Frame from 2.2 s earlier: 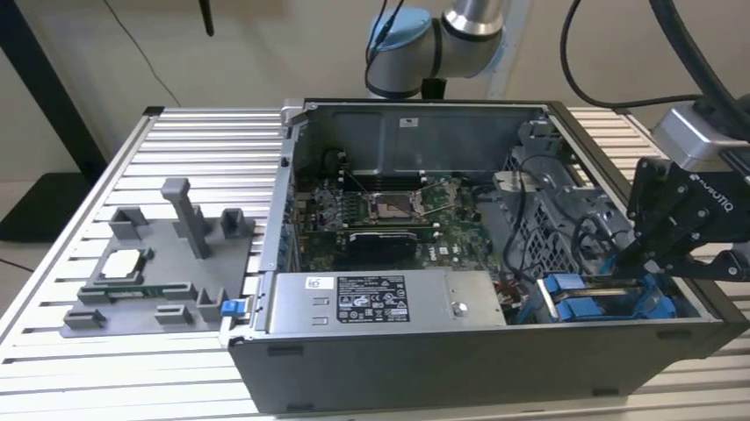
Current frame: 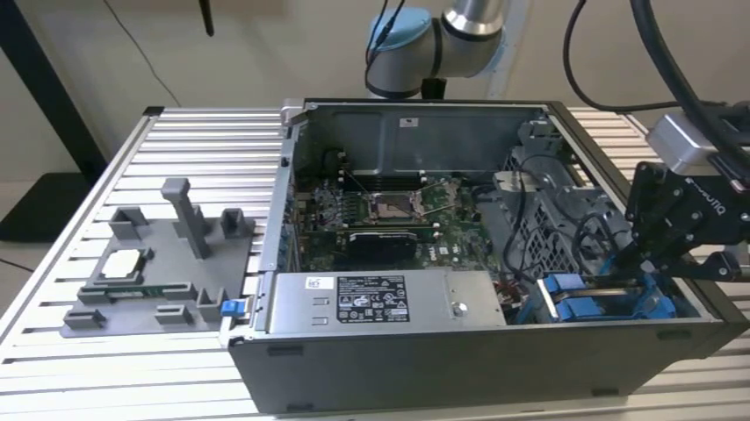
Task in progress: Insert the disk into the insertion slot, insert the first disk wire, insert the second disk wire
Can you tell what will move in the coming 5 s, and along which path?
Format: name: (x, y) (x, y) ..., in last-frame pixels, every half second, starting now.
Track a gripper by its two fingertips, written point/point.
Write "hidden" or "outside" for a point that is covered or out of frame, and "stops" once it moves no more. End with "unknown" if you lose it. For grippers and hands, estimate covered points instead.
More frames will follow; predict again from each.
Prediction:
gripper: (623, 269)/(623, 269) (623, 269)/(623, 269) (623, 270)/(623, 270) (621, 271)/(621, 271) (610, 233)/(647, 306) (609, 234)/(646, 306) (612, 229)/(648, 302) (616, 223)/(653, 296) (621, 215)/(660, 288) (628, 206)/(669, 280) (628, 205)/(669, 278)

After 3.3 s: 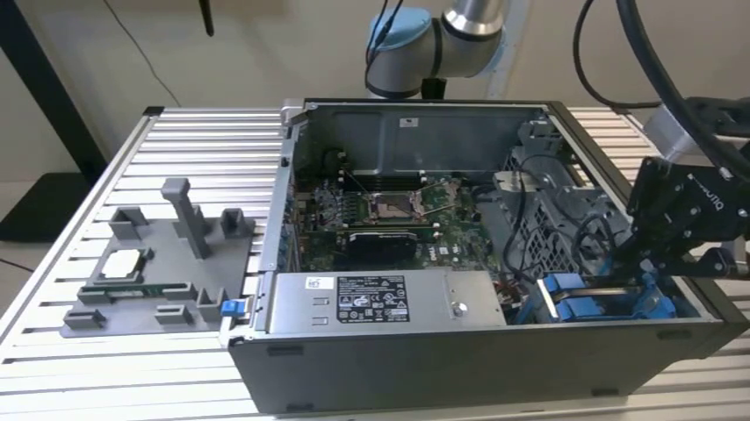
gripper: (614, 226)/(651, 298) (618, 219)/(656, 292) (625, 209)/(666, 282) (628, 205)/(670, 279) (628, 204)/(670, 278) (629, 203)/(670, 276) (631, 201)/(673, 274) (634, 200)/(677, 272) (637, 197)/(681, 269) stops

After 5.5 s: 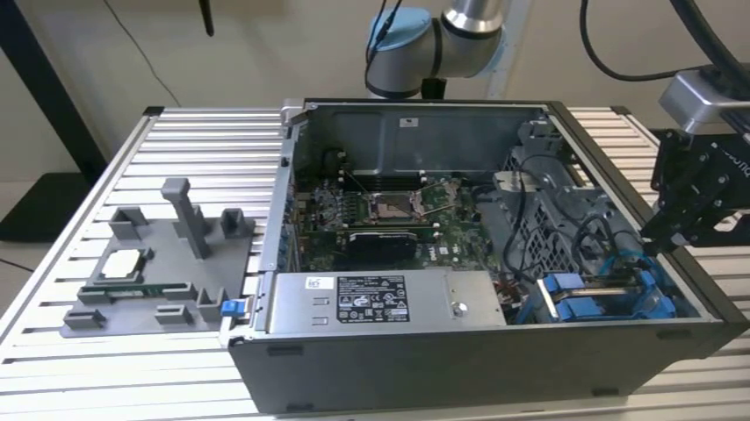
gripper: (640, 201)/(686, 271) (641, 203)/(687, 273) (641, 204)/(687, 274) (641, 204)/(687, 274) (642, 206)/(688, 276) (641, 206)/(688, 277) (640, 207)/(687, 278) (653, 248)/(653, 248) stops

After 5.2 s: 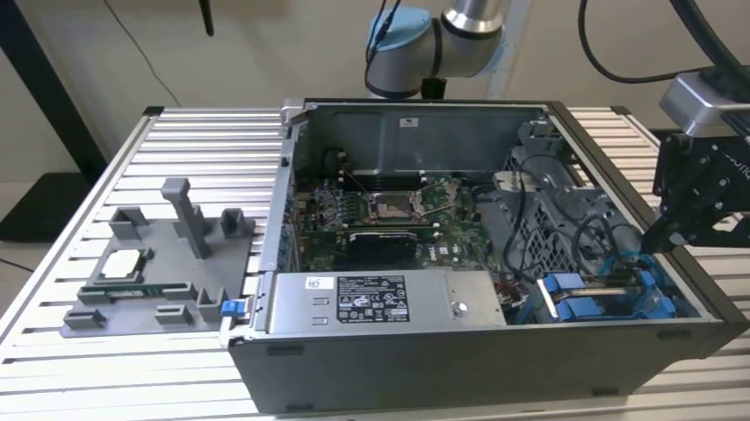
gripper: (654, 245)/(654, 245) (656, 237)/(656, 237) (656, 231)/(656, 231) (647, 228)/(647, 228) (635, 228)/(635, 228) (623, 228)/(623, 228) (611, 228)/(611, 228) (601, 229)/(601, 229) (606, 228)/(606, 228) (611, 231)/(611, 231) (612, 235)/(612, 235)

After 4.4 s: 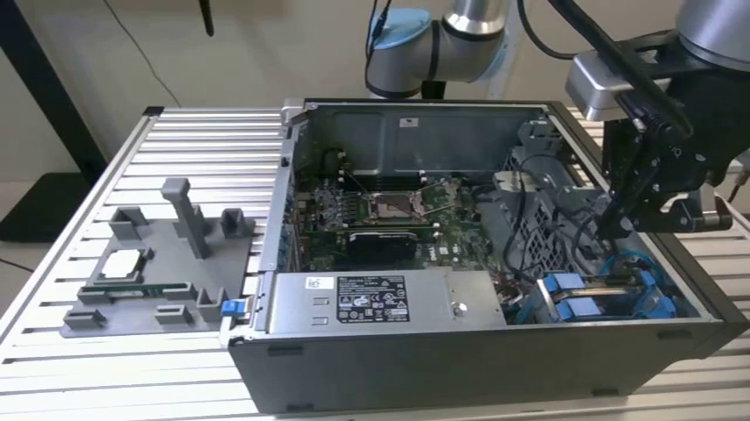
gripper: (611, 230)/(611, 230) (612, 234)/(612, 234) (611, 238)/(611, 238) (611, 238)/(611, 238) (611, 238)/(611, 238) (611, 238)/(611, 238) (611, 239)/(611, 239) (607, 244)/(607, 244) (604, 248)/(604, 248) (603, 251)/(603, 251) (602, 254)/(602, 254)

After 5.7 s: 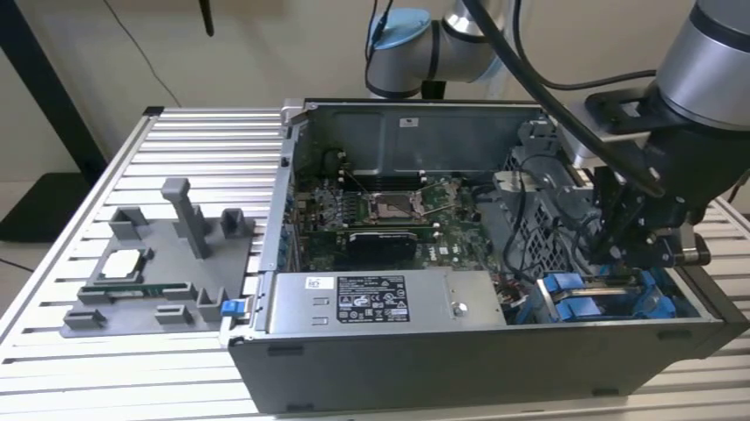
gripper: (602, 255)/(602, 255) (602, 257)/(602, 257) (608, 259)/(608, 259) (611, 262)/(611, 262) (610, 265)/(610, 265) (609, 267)/(609, 267) (608, 268)/(608, 268) (609, 269)/(609, 269) (608, 271)/(608, 271) (592, 235)/(628, 308) (593, 234)/(628, 307)

